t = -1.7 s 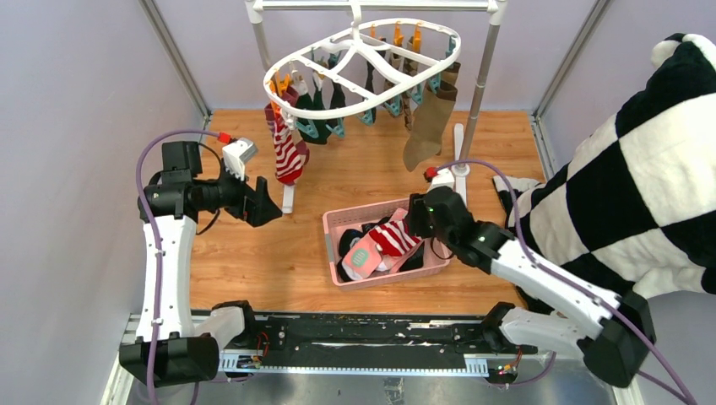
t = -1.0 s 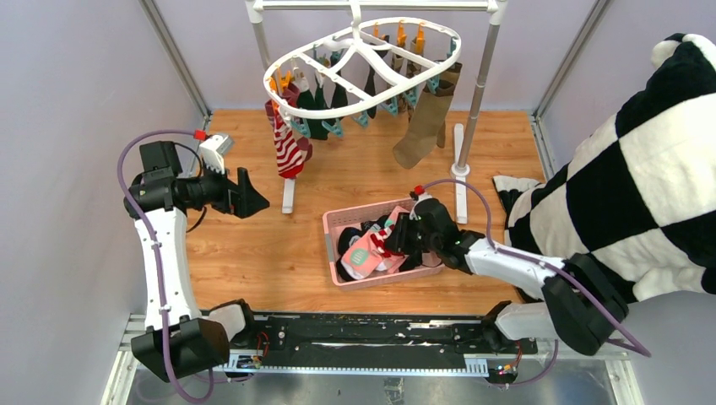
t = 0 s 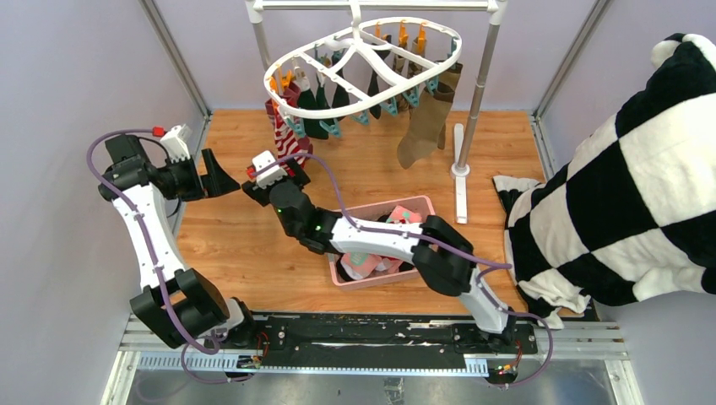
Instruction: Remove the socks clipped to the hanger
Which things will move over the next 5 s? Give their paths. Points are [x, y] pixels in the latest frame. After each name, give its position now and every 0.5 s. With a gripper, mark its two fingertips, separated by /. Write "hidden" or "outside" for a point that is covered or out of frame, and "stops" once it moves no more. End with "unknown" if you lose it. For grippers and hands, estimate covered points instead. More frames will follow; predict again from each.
red and white striped sock: [288, 136] [288, 142] [294, 150] [340, 165] [347, 186] [329, 197] [317, 197] stops
beige sock with purple stripes: [285, 138] [284, 138] [283, 139] [300, 160] [308, 169] [303, 167] [298, 163] [296, 158] stops
beige sock with purple stripes: [282, 134] [281, 134] [280, 136] [294, 154] [301, 163] [297, 162] [293, 158] [289, 154] stops
left gripper: [208, 150]/[239, 187] [211, 157]/[241, 193] [214, 163]/[243, 197] [227, 165]/[256, 199] [249, 172]/[277, 207] [273, 187]/[294, 217] [296, 206]/[304, 223] [302, 217]/[303, 222] stops
right gripper: [244, 186]/[293, 161] [265, 180]/[291, 166] [289, 173]/[295, 168] [337, 174]/[340, 171] [338, 198]/[339, 195] [316, 213]/[316, 209] [303, 216]/[303, 212] [305, 212]/[314, 203] [312, 201]/[323, 180] [312, 185]/[306, 155] [309, 165]/[303, 135]

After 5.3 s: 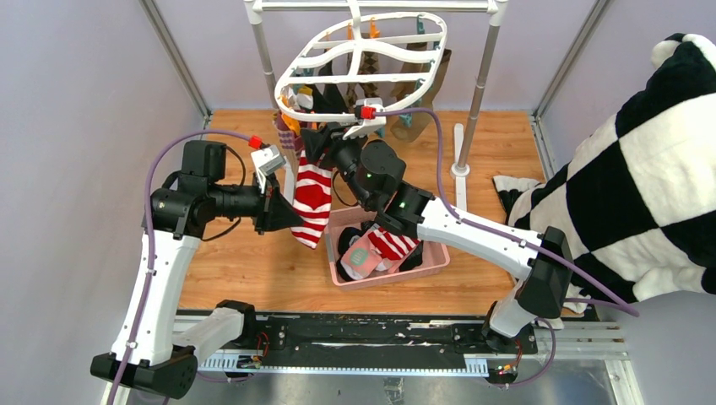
red and white striped sock: [312, 197] [313, 198] [312, 198] [311, 197] [310, 197] [309, 197] [308, 205] [296, 240] [298, 236] [298, 237] [337, 234]
beige sock with purple stripes: [293, 157] [293, 157] [296, 158] [299, 159] [301, 160] [293, 160] [299, 161] [302, 167] [311, 163] [294, 163] [300, 160]
beige sock with purple stripes: [286, 153] [285, 154] [287, 154] [289, 154] [290, 155] [283, 155] [287, 155] [289, 158] [307, 159] [290, 159] [295, 157]
left gripper: [302, 219]/[303, 224] [303, 220]/[304, 225] [302, 223]/[303, 228] [301, 226]/[302, 230] [300, 228]/[301, 233] [299, 228]/[300, 233] [298, 230]/[300, 234] [296, 230]/[297, 235] [294, 230]/[297, 236] [286, 223]/[298, 246] [284, 217]/[299, 251]
right gripper: [309, 160]/[302, 131] [309, 154]/[302, 126] [311, 150]/[305, 128] [314, 147]/[308, 129] [315, 142]/[310, 129] [312, 133]/[310, 125] [315, 131]/[313, 123] [315, 152]/[313, 137] [313, 203]/[332, 186] [307, 221]/[312, 214] [341, 225]/[342, 220]

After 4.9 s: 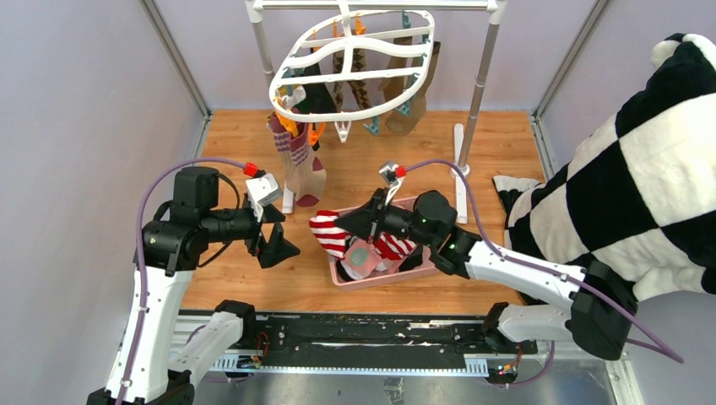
red and white striped sock: [331, 233] [382, 243] [367, 249] [370, 252] [376, 253] stops
beige sock with purple stripes: [300, 160] [301, 161] [286, 155] [293, 154] [283, 149] [286, 149] [283, 147] [283, 154] [289, 161] [319, 193] [326, 210]
beige sock with purple stripes: [295, 157] [296, 158] [283, 151] [289, 151] [281, 147] [283, 146] [280, 144] [278, 142] [277, 144] [289, 150] [309, 159]
left gripper: [284, 217]/[300, 252] [281, 218]/[294, 245] [281, 216]/[293, 243] [281, 214]/[292, 242] [279, 208]/[290, 237] [252, 178]/[269, 210] [232, 167]/[253, 201] [227, 170]/[248, 204] [229, 178]/[251, 209] [249, 192]/[274, 221] [282, 210]/[295, 242]
right gripper: [333, 224]/[335, 219] [400, 238]/[403, 229] [368, 242]/[373, 222] [361, 237]/[370, 222] [370, 234]/[379, 222] [343, 232]/[335, 212] [281, 188]/[315, 164] [270, 175]/[289, 161] [281, 172]/[287, 167] [299, 204]/[301, 200] [301, 228]/[302, 223]

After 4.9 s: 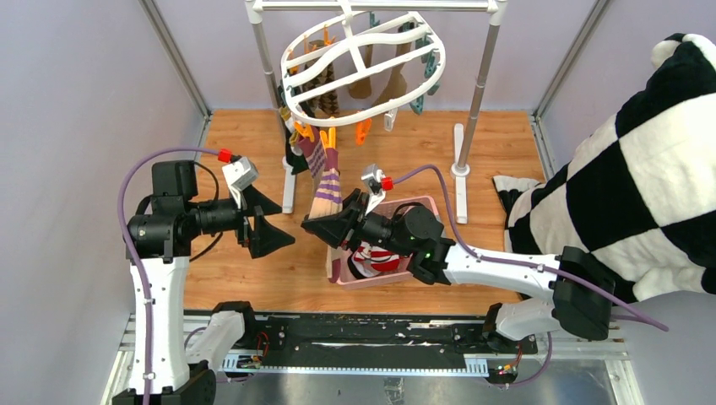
beige sock with purple stripes: [328, 209] [316, 215] [311, 210] [315, 206] [310, 207] [308, 208] [312, 207] [318, 203] [313, 201] stops
beige sock with purple stripes: [310, 159] [301, 160] [294, 160] [295, 162] [299, 162] [299, 162] [303, 162] [307, 162] [304, 162] [300, 162] [295, 162]
left gripper: [281, 209]/[294, 241] [294, 220]/[301, 252] [295, 222]/[301, 240] [296, 227]/[299, 238] [291, 214]/[300, 251] [295, 223]/[300, 240] [298, 229]/[299, 234] stops
right gripper: [302, 227]/[303, 223] [290, 230]/[291, 226] [285, 226]/[286, 221] [286, 224]/[288, 219] [281, 225]/[282, 220] [279, 226]/[280, 221] [293, 218]/[306, 211] [317, 204]/[355, 188] [305, 193]/[342, 175] [291, 167]/[327, 152] [288, 149]/[319, 134]

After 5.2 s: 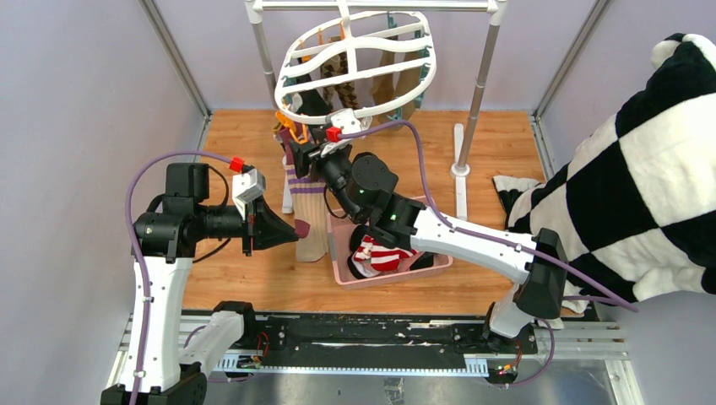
beige sock with purple stripes: [309, 202] [311, 240] [313, 253] [313, 241] [306, 254] [331, 249] [356, 242] [352, 240] [349, 238] [354, 238] [359, 242]
beige sock with purple stripes: [294, 162] [291, 162] [301, 161] [314, 161] [298, 169] [296, 162] [292, 156] [286, 152] [283, 146] [277, 142] [278, 139]
left gripper: [298, 233]/[299, 238] [298, 236]/[299, 241] [297, 238]/[298, 243] [296, 238]/[297, 243] [295, 238]/[296, 243] [292, 226]/[297, 246] [287, 216]/[297, 249] [279, 211]/[295, 242] [273, 201]/[292, 226] [267, 195]/[286, 220] [251, 166]/[276, 192]
right gripper: [291, 145]/[314, 130] [290, 138]/[306, 128] [295, 156]/[313, 142] [305, 216]/[323, 185] [307, 264]/[306, 241] [331, 249]/[334, 244] [352, 241]/[351, 231] [350, 239]/[341, 221] [352, 233]/[344, 222] [363, 237]/[356, 227] [367, 241]/[357, 225]

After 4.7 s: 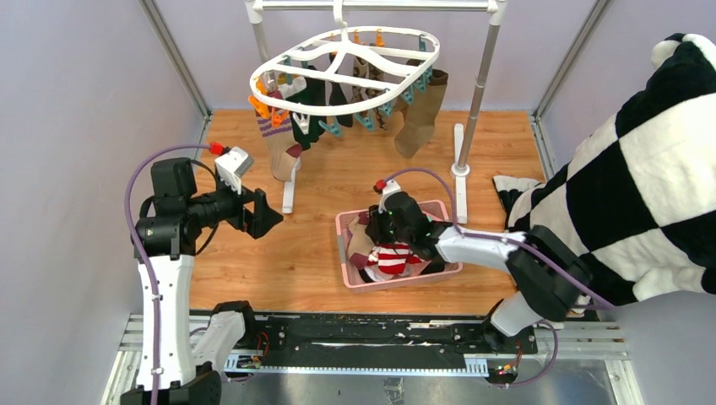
white oval clip hanger: [345, 70] [345, 70] [344, 70] [341, 70] [342, 70] [348, 70] [358, 68] stops
red and white striped sock: [388, 256] [388, 256] [388, 256] [388, 256] [382, 251] [379, 246] [381, 245] stops
beige sock with purple stripes: [279, 142] [277, 137] [279, 138] [272, 139] [273, 151] [284, 168] [305, 184] [318, 190] [319, 190] [315, 185] [316, 183]
left gripper: [263, 191]/[283, 217] [241, 143]/[270, 169] [245, 117]/[276, 142] [263, 128]/[273, 137] [269, 147]/[271, 152] [279, 169]/[281, 173] [303, 188]/[303, 191] [318, 194]/[318, 198] [320, 193]/[320, 197] [317, 188]/[317, 193] [303, 177]/[318, 189]
right gripper: [371, 241]/[366, 229] [362, 242]/[349, 221] [366, 245]/[354, 223] [375, 243]/[366, 225] [380, 247]/[373, 233] [380, 243]/[373, 227] [369, 237]/[355, 214] [342, 231]/[327, 202] [335, 239]/[320, 207] [323, 238]/[325, 216] [305, 207]/[325, 198]

